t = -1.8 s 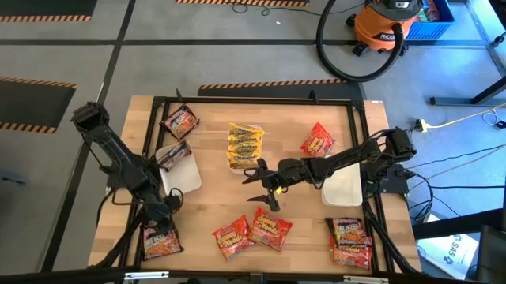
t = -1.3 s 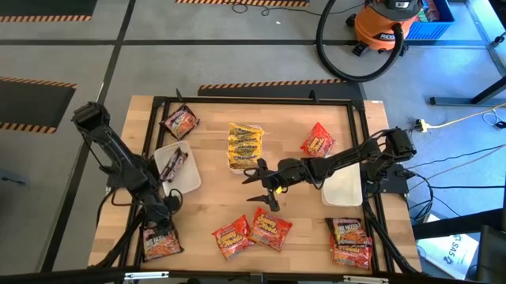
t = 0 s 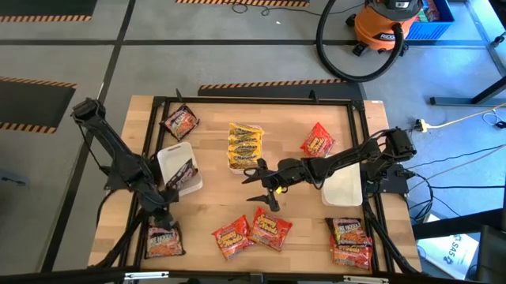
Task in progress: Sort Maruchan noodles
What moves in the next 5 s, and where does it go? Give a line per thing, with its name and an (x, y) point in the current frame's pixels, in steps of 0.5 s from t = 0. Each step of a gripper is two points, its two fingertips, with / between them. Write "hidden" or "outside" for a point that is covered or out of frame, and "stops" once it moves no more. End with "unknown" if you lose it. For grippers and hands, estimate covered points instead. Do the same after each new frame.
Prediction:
dark noodle packet: (181, 175) (181, 175) (181, 175) (181, 175) (181, 175) (179, 174) (177, 166) (175, 159) (174, 155) stops
robot's left gripper: (166, 224)/(169, 230) (172, 203)/(175, 211) (185, 167)/(190, 178) (175, 165)/(184, 175) (175, 169)/(184, 180) (179, 173)/(184, 180) (180, 173)/(182, 177) (175, 158)/(177, 163) (173, 156)/(174, 161) (173, 151)/(174, 157) (173, 147)/(175, 155)

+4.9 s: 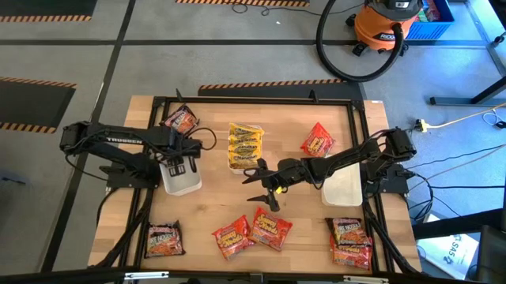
robot's left gripper: (174, 149)/(176, 158) (172, 143)/(174, 152) (175, 146)/(177, 154) (190, 146)/(193, 155) (214, 164)/(216, 175) (202, 204)/(202, 214) (168, 221)/(171, 233) (160, 217)/(163, 228) (164, 221)/(167, 231) (161, 225)/(164, 235) (161, 232)/(162, 236)

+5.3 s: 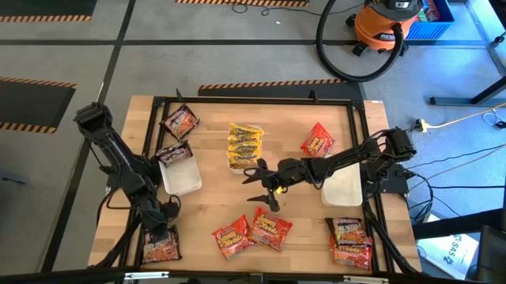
dark noodle packet: (161, 245) (165, 243) (173, 233) (182, 205) (185, 171) (182, 156) (179, 154) (179, 154) (182, 155) (183, 157) (182, 160)
robot's left gripper: (162, 236)/(163, 238) (166, 240)/(166, 240) (170, 230)/(170, 230) (177, 206)/(177, 206) (175, 165)/(175, 165) (172, 155)/(172, 155) (172, 152)/(172, 152) (176, 154)/(176, 154) (180, 152)/(180, 152) (178, 152)/(178, 152) (174, 152)/(174, 152)

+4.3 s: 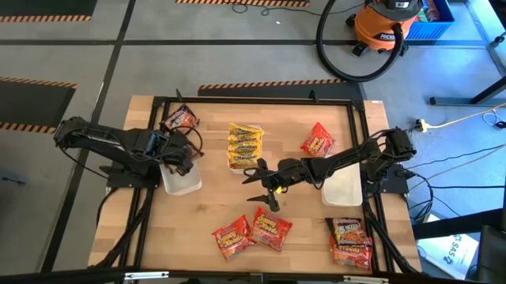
dark noodle packet: (184, 156) (182, 159) (181, 161) (179, 164) (183, 163) (188, 161) (200, 161) (206, 162) (208, 164) (209, 166) (210, 168)
robot's left gripper: (180, 152)/(180, 152) (173, 153)/(173, 153) (174, 152)/(174, 152) (172, 156)/(172, 156) (175, 156)/(175, 156) (181, 158)/(181, 158) (193, 160)/(193, 160) (200, 161)/(200, 161) (207, 162)/(207, 162) (208, 158)/(209, 164) (206, 161)/(208, 177)
robot's right gripper: (247, 200)/(243, 185) (247, 200)/(243, 185) (247, 200)/(243, 185) (247, 200)/(243, 185) (243, 200)/(240, 185) (234, 187)/(234, 172) (225, 178)/(227, 159) (208, 177)/(211, 158) (208, 172)/(209, 164) (208, 171)/(209, 168) (208, 173)/(208, 169)

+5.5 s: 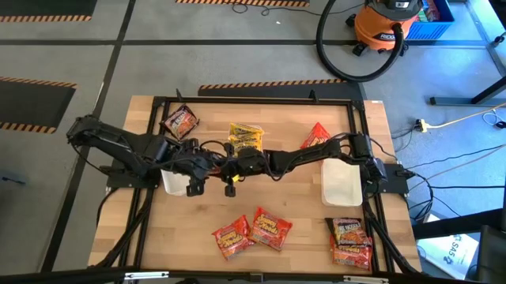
dark noodle packet: (210, 168) (210, 168) (195, 161) (186, 160) (179, 159) stops
robot's left gripper: (206, 162)/(208, 177) (206, 167)/(206, 173) (185, 160)/(186, 165) (172, 155)/(174, 159) (172, 157)/(174, 161) (174, 159)/(176, 163) (177, 156)/(180, 164) (180, 148)/(183, 157) (198, 140)/(203, 149) (190, 117)/(196, 124) (185, 107)/(192, 112)
robot's right gripper: (207, 175)/(207, 171) (206, 177)/(206, 171) (223, 182)/(223, 165) (233, 189)/(232, 173) (232, 189)/(231, 173) (232, 188)/(232, 172) (232, 188)/(232, 172) (231, 188)/(232, 172) (240, 187)/(239, 171) (245, 186)/(243, 169) (260, 169)/(258, 153)

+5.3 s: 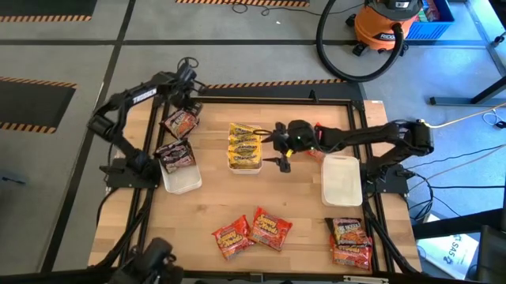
dark noodle packet: (180, 122) (181, 123) (181, 124) (189, 121) (201, 119) (212, 130) (224, 146) (233, 154) (239, 158) stops
robot's left gripper: (183, 107)/(190, 110) (179, 105)/(186, 108) (187, 113)/(191, 114) (198, 112)/(198, 112) (210, 109)/(210, 109) (215, 117)/(215, 117) (224, 138)/(224, 138) (233, 146)/(233, 146) (238, 149)/(238, 149) (238, 149)/(238, 151) (229, 125)/(235, 137)
robot's right gripper: (263, 160)/(262, 144) (263, 163)/(261, 148) (263, 165)/(261, 150) (263, 164)/(261, 149) (263, 161)/(261, 146) (261, 160)/(261, 146) (252, 167)/(254, 152) (239, 173)/(242, 157) (232, 164)/(237, 148) (234, 160)/(235, 155) (233, 163)/(234, 160)

